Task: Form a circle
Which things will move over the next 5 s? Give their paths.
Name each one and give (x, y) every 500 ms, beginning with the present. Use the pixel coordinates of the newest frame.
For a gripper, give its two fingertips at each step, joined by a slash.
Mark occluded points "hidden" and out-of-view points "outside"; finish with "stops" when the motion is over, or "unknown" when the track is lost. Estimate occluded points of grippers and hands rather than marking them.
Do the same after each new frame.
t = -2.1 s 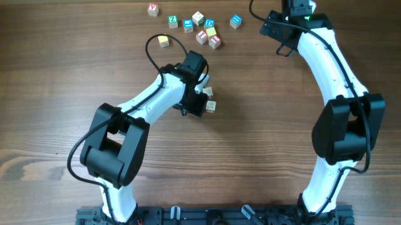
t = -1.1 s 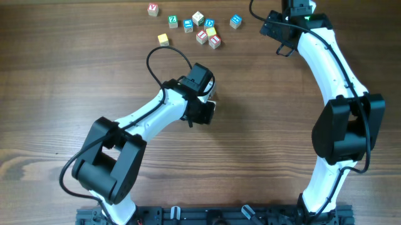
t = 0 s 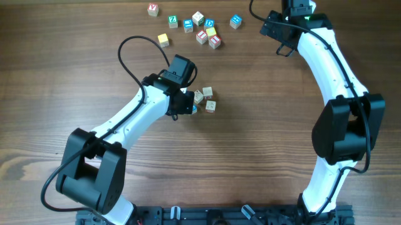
robot's left gripper: (181, 106)/(181, 106) (182, 112)/(182, 112) (184, 110)/(184, 110) (186, 114)/(186, 114) (185, 113)/(185, 113) (128, 91)/(150, 84) (111, 95)/(137, 82) stops
robot's right gripper: (270, 27)/(297, 40) (270, 27)/(297, 40) (270, 27)/(297, 40) (270, 27)/(297, 40) (270, 27)/(297, 40) (270, 27)/(297, 40) (270, 27)/(297, 40) (270, 27)/(297, 40) (254, 53)/(264, 56) (204, 108)/(224, 111) (210, 107)/(221, 110)

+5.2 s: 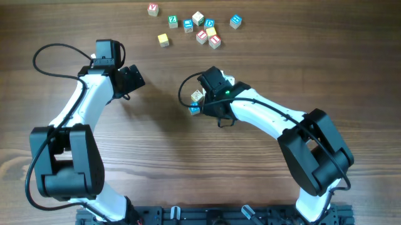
robot's right gripper: (212, 108)/(220, 109) (214, 105)/(222, 106) (213, 104)/(223, 104) (213, 104)/(223, 104) (209, 83)/(222, 83) (189, 94)/(189, 94) (183, 100)/(184, 100) (185, 103)/(185, 103) (189, 108)/(189, 108) (190, 109)/(191, 109) (182, 105)/(198, 102)

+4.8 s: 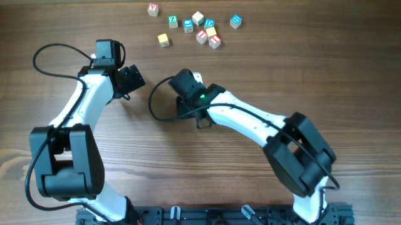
robot's right gripper: (188, 107)/(189, 107) (189, 107)/(204, 104) (192, 107)/(204, 105) (193, 108)/(205, 105) (195, 108)/(203, 106) (197, 109)/(205, 109) (198, 108)/(205, 108) (198, 108)/(206, 107) (196, 107)/(208, 107) (199, 56)/(201, 57) (213, 103)/(213, 103)

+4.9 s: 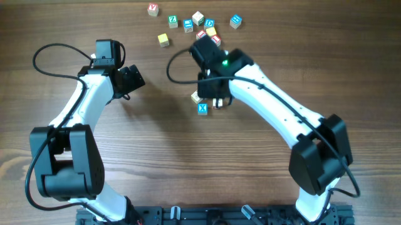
robot's right gripper: (212, 92)/(212, 92) (209, 112)/(210, 112) (207, 110)/(208, 110) (209, 70)/(209, 70) (211, 114)/(211, 114) (212, 111)/(213, 111) (209, 111)/(210, 111) (208, 112)/(208, 112) (206, 112)/(206, 112) (207, 116)/(207, 116) (202, 108)/(216, 109)

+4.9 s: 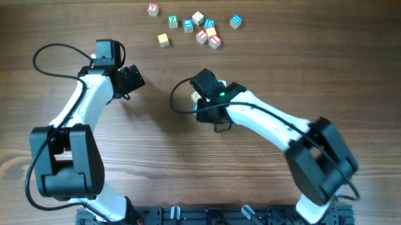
red I letter block: (215, 42) (215, 42) hidden hidden hidden hidden hidden (205, 127) hidden hidden hidden
robot's right gripper: (205, 115)/(212, 116) (217, 32)/(241, 34) (206, 32)/(228, 24) (208, 41)/(223, 34) (210, 41)/(220, 36) (210, 42)/(219, 38) (222, 25)/(231, 23) (219, 94)/(228, 93) (205, 127)/(213, 127) (204, 120)/(218, 121) (206, 122)/(214, 122)

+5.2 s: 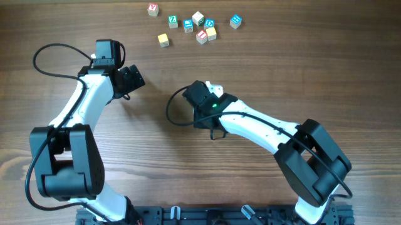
robot's right gripper: (204, 119)/(212, 119) (205, 117)/(215, 117) (207, 115)/(214, 115) (207, 115)/(214, 115) (204, 114)/(215, 113) (202, 101)/(213, 101) (218, 93)/(218, 93) (278, 75)/(278, 75) (272, 77)/(299, 89) (282, 68)/(311, 80) (283, 68)/(311, 80)

